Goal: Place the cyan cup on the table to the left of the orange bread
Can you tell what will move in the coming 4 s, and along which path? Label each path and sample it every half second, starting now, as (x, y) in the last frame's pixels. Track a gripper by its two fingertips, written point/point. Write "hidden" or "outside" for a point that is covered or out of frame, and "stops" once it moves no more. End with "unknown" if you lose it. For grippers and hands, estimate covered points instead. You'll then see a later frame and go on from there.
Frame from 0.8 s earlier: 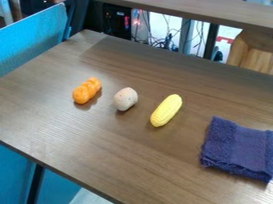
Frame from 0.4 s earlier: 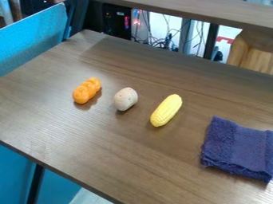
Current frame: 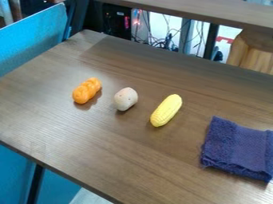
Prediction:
cyan cup: hidden hidden hidden hidden hidden (20, 58) (37, 65) (45, 68) (45, 69)
black robot gripper: outside outside outside outside outside (25, 57)/(22, 54) (43, 65)/(40, 62) (52, 70)/(47, 66) (50, 63)/(41, 57)

